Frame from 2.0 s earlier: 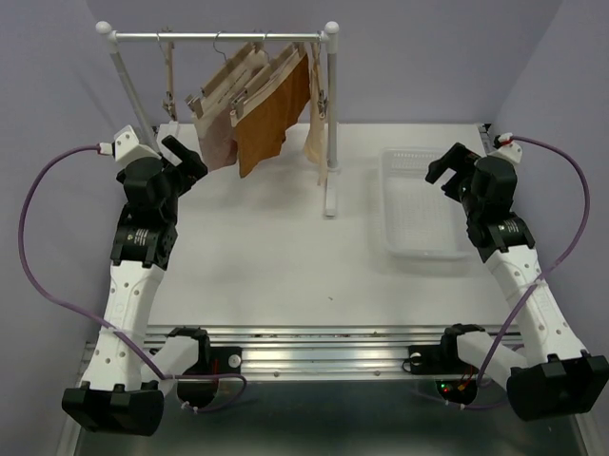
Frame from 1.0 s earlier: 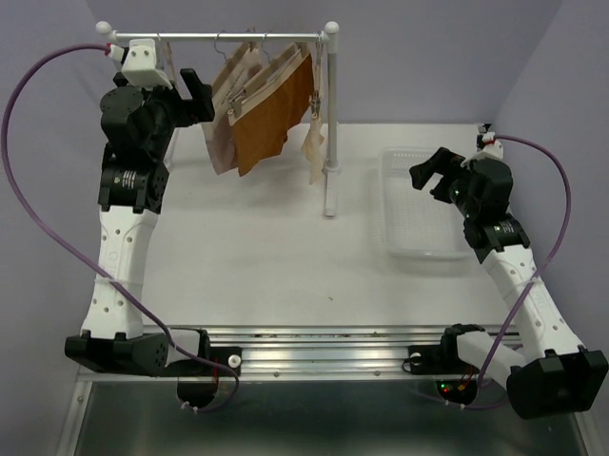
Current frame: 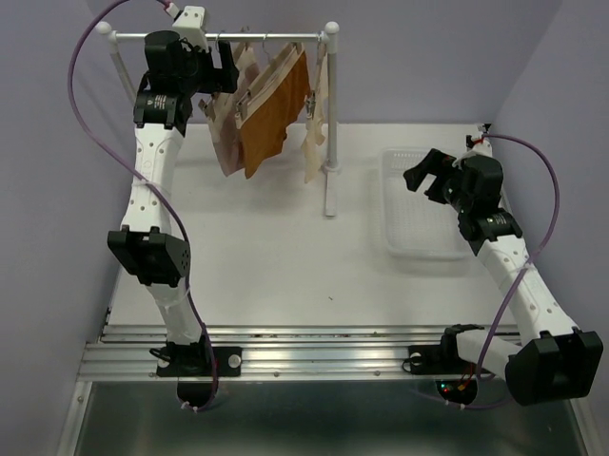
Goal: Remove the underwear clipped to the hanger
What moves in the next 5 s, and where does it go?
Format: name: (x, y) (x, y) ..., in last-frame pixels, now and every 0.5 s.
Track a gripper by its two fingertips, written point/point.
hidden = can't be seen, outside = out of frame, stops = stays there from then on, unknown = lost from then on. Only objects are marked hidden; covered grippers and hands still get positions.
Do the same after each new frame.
pink underwear: (232, 113) (233, 110) (233, 107) (232, 102) (229, 100) (224, 117) (238, 168) (262, 206) (286, 243) (297, 254) (300, 253)
wooden clip hanger: (226, 72) (228, 69) (226, 66) (220, 60) (216, 57) (214, 81) (230, 138) (260, 176) (289, 213) (304, 224) (308, 225)
robot's left gripper: (203, 68)/(236, 72) (208, 77)/(235, 79) (220, 77)/(222, 77) (219, 76)/(221, 76) (212, 68)/(215, 68) (212, 90)/(215, 91) (226, 152)/(229, 152) (255, 197)/(258, 197) (286, 225)/(288, 226) (298, 232)/(300, 234) (300, 231)/(302, 233)
robot's right gripper: (404, 173)/(432, 181) (403, 173)/(431, 182) (404, 173)/(432, 182) (405, 173)/(433, 181) (405, 172)/(434, 180) (406, 172)/(434, 180) (394, 175)/(420, 179) (376, 187)/(397, 192) (372, 205)/(385, 183) (378, 208)/(376, 173) (366, 225)/(358, 191)

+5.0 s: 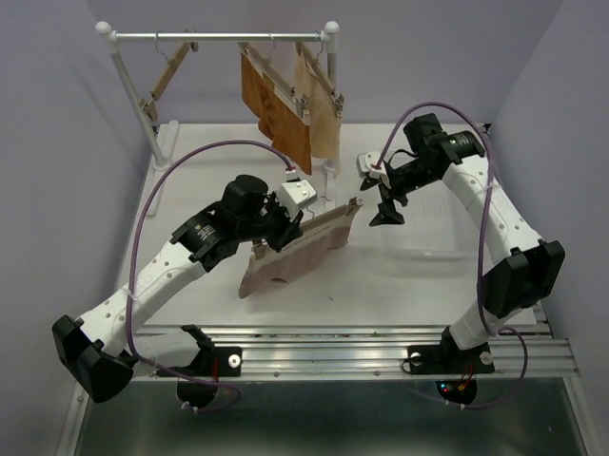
pink underwear: (300, 253) (299, 253) (288, 262) (275, 275) (273, 280) (286, 277) (298, 273) (304, 272) (306, 273) (309, 275) (312, 277)
wooden clip hanger: (308, 225) (307, 225) (305, 227) (302, 225) (304, 218) (312, 208) (320, 198) (325, 195) (328, 196) (331, 197) (335, 197)
robot's left gripper: (300, 230)/(302, 232) (300, 231)/(301, 233) (298, 231)/(299, 233) (292, 232)/(294, 234) (292, 224)/(295, 227) (298, 212)/(301, 214) (316, 197)/(318, 198) (323, 206)/(325, 207) (324, 206)/(327, 207) (327, 208)/(329, 209) (329, 208)/(331, 209)
robot's right gripper: (367, 225)/(359, 191) (357, 227)/(350, 194) (351, 216)/(348, 206) (344, 209)/(343, 208) (343, 214)/(344, 182) (341, 189)/(360, 160) (349, 185)/(371, 176) (343, 183)/(355, 180) (335, 182)/(341, 181) (329, 182)/(330, 180) (329, 185)/(328, 184)

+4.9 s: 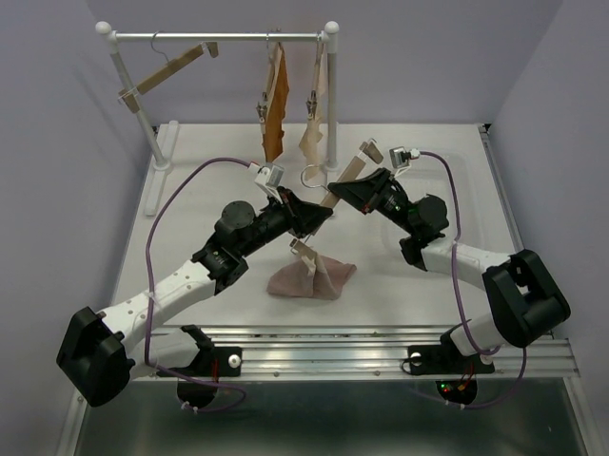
wooden clip hanger: (334, 197) (338, 199) (346, 194) (342, 185) (338, 183) (334, 183) (332, 178) (329, 170) (327, 168) (331, 179) (335, 185)
robot's left gripper: (329, 208)/(331, 209) (321, 206)/(341, 214) (312, 216)/(332, 225) (309, 229)/(328, 239) (309, 232)/(323, 240) (310, 236)/(315, 239) (305, 231)/(310, 234) (295, 222)/(302, 226) (292, 218)/(299, 223) (277, 198)/(306, 212) (307, 195)/(331, 211)
robot's right gripper: (328, 185)/(328, 185) (328, 185)/(328, 184) (338, 179)/(338, 178) (336, 167)/(336, 167) (331, 162)/(331, 162) (328, 164)/(328, 164) (324, 160)/(324, 160) (323, 157)/(323, 156) (323, 155)/(322, 153) (323, 170)/(323, 169) (328, 169)/(327, 168)

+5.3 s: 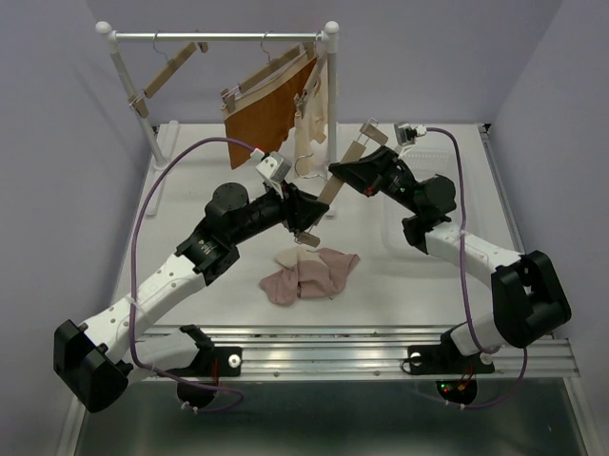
pink underwear: (308, 275) (308, 275) (308, 275) (308, 275) (329, 242) (349, 209) (412, 192) (426, 209) (424, 215) stops
wooden clip hanger: (337, 182) (302, 181) (268, 179) (229, 182) (213, 180) (196, 178) (203, 159) (201, 130) (203, 109) (207, 92) (208, 68)
robot's left gripper: (321, 199)/(329, 205) (330, 205)/(333, 208) (313, 200)/(315, 201) (237, 206)/(240, 205) (212, 220)/(215, 218) (204, 199)/(208, 198) (207, 180)/(210, 179) (203, 155)/(206, 155) (202, 128)/(206, 128) (204, 112)/(207, 113) (204, 88)/(207, 89)
robot's right gripper: (329, 166)/(329, 165) (332, 167)/(331, 166) (326, 180)/(329, 171) (296, 240)/(318, 227) (298, 268)/(305, 261) (357, 187)/(357, 187) (440, 146)/(440, 146) (423, 160)/(458, 167) (427, 156)/(463, 165) stops

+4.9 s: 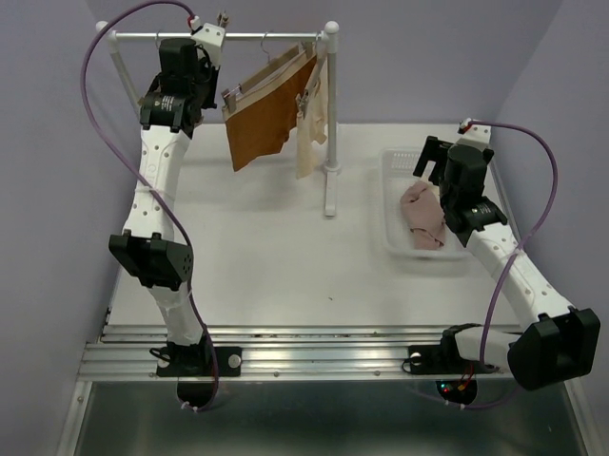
wooden clip hanger: (208, 69) (207, 57) (216, 55) (213, 61) (210, 67) (215, 71) (218, 72) stops
rust-brown underwear: (266, 112) (266, 112) (268, 112) (271, 112) (273, 111) (276, 113) (281, 116) (282, 116) (285, 114) (284, 114) (277, 109)
robot's left gripper: (203, 89)/(207, 90) (200, 74)/(204, 76) (210, 75)/(213, 76) (204, 77)/(219, 82) (179, 66)/(218, 72) (199, 64)/(237, 76) (261, 76)/(295, 86) (261, 69)/(296, 66) (262, 71)/(296, 65) (261, 76)/(294, 68) (267, 74)/(283, 70)

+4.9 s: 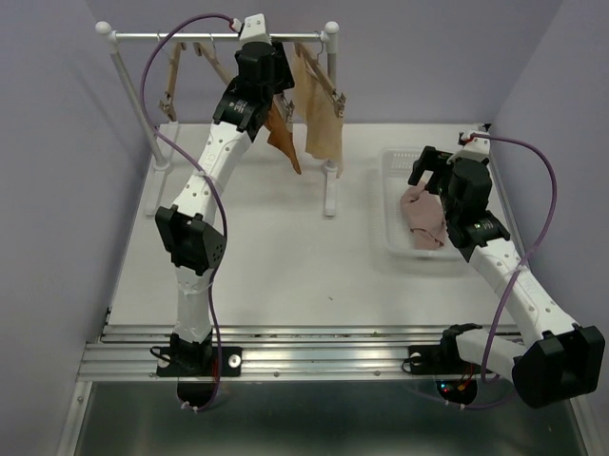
rust-brown underwear: (277, 113) (276, 101) (269, 101) (262, 110) (262, 152) (292, 222) (306, 260) (306, 264) (305, 265) (296, 276) (284, 295)
wooden clip hanger: (272, 73) (265, 66) (261, 66) (254, 74) (259, 120) (286, 194) (304, 235) (310, 240) (309, 241) (306, 241) (305, 238)
robot's left gripper: (265, 74)/(285, 69) (265, 70)/(268, 69) (259, 69)/(263, 69) (254, 76)/(258, 76) (258, 123)/(262, 124) (283, 208)/(287, 210) (303, 237)/(306, 241) (310, 240)/(312, 244) (309, 240)/(311, 244) stops
robot's right gripper: (417, 161)/(451, 168) (418, 161)/(452, 168) (418, 161)/(453, 168) (418, 160)/(453, 166) (395, 171)/(429, 164) (367, 209)/(376, 177) (376, 222)/(371, 186) (366, 227)/(357, 192) (357, 236)/(348, 210) (354, 224)/(353, 219) (350, 227)/(346, 193)

